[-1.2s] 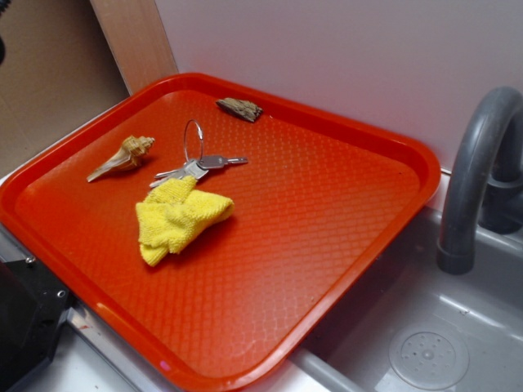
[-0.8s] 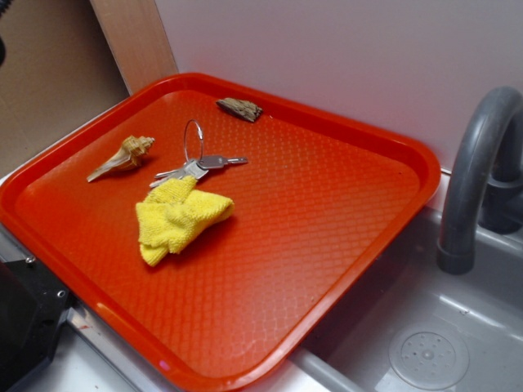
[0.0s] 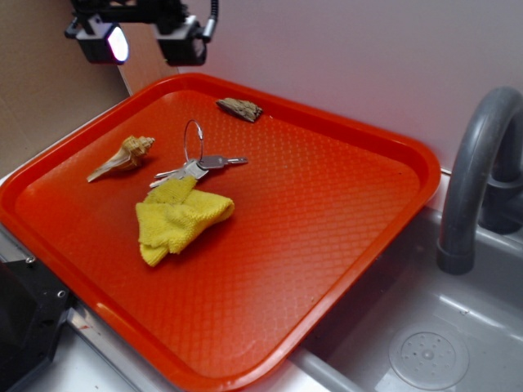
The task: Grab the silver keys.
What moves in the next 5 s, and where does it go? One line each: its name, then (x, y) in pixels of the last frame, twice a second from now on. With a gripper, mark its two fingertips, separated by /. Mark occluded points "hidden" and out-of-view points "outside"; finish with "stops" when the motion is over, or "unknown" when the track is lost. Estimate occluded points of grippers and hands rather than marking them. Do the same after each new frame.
silver keys on a wire ring: (196, 163) (196, 163) (196, 163) (196, 163) (197, 163) (192, 121) (170, 3) hidden hidden hidden hidden
robot's right gripper: (123, 61)/(182, 61) (149, 96)/(207, 75) (165, 146)/(215, 121) (185, 154)/(221, 138) (195, 148)/(210, 142) (184, 103)/(199, 98) outside outside outside outside outside

